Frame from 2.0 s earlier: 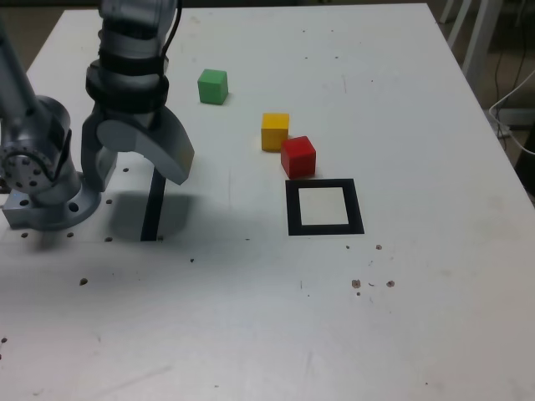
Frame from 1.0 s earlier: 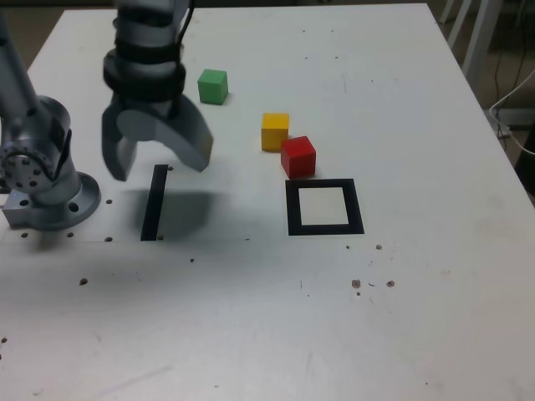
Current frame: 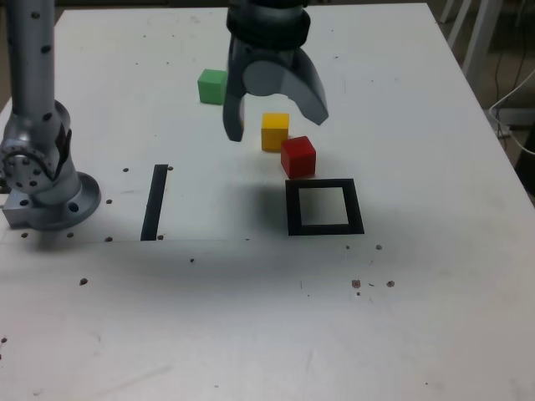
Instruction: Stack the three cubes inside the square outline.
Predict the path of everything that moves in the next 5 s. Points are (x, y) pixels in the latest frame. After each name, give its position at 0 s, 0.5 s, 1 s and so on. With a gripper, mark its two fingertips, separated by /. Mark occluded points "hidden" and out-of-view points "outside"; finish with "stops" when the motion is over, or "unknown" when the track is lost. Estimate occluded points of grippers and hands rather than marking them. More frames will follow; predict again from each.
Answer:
red cube: (298, 157) (298, 157) (298, 157) (297, 157) (294, 157) (290, 156) (293, 159) (307, 175) (319, 193) (324, 196) (328, 199)
gripper: (314, 142)/(241, 130) (332, 154)/(264, 143) (330, 171)/(266, 157) (325, 185)/(269, 169) (295, 184)/(265, 173) (289, 177)/(270, 170) (297, 180)/(277, 173) (312, 198)/(290, 191) (323, 215)/(302, 207) (365, 233)/(306, 212) (371, 218)/(303, 195)

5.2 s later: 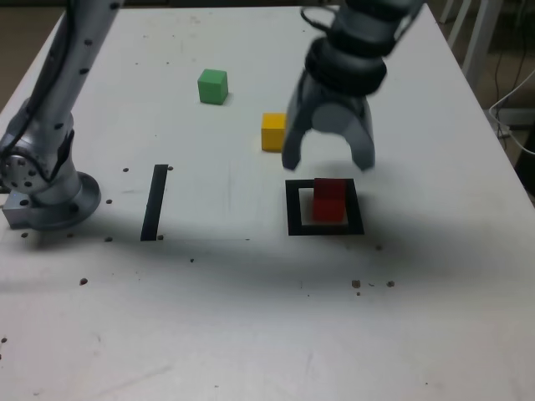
yellow cube: (275, 132) (275, 132) (275, 132) (275, 132) (272, 133) (268, 132) (277, 133) (299, 137) (311, 152) (323, 167) (325, 172)
gripper: (364, 178)/(295, 158) (317, 131)/(254, 110) (301, 131)/(243, 109) (295, 150)/(246, 128) (277, 156)/(247, 141) (268, 151)/(251, 142) (275, 148)/(257, 139) (304, 159)/(283, 151) (325, 181)/(303, 172) (329, 192)/(306, 183) (330, 197)/(308, 188)

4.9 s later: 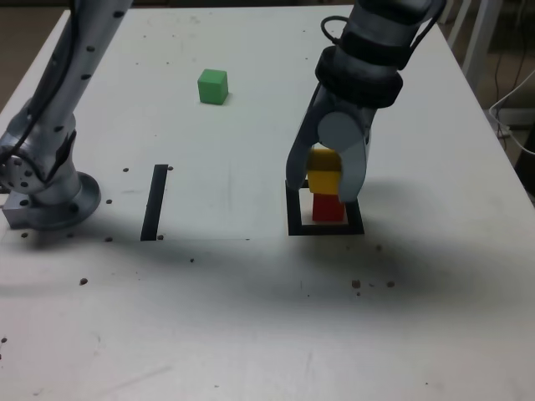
gripper: (330, 196)/(308, 187) (372, 217)/(304, 188) (372, 219)/(302, 188) (369, 153)/(296, 130) (304, 106)/(239, 89) (250, 86)/(190, 67) (237, 82)/(180, 65) (232, 103)/(187, 88) (210, 102)/(193, 96) (211, 105)/(195, 99) (226, 100)/(210, 94)

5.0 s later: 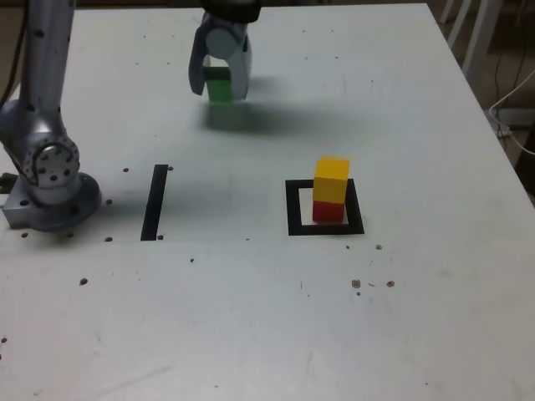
green cube: (219, 84) (254, 76) (288, 93) (308, 113) (320, 134) (324, 144) (328, 150) (331, 155) stops
gripper: (226, 100)/(210, 94) (262, 93)/(243, 87) (301, 110)/(279, 104) (318, 135)/(296, 129) (330, 155)/(308, 148) (331, 164)/(309, 156) (352, 176)/(311, 161) (381, 188)/(306, 159) (352, 132)/(273, 109) (251, 117)/(176, 99) (208, 157)/(134, 144)

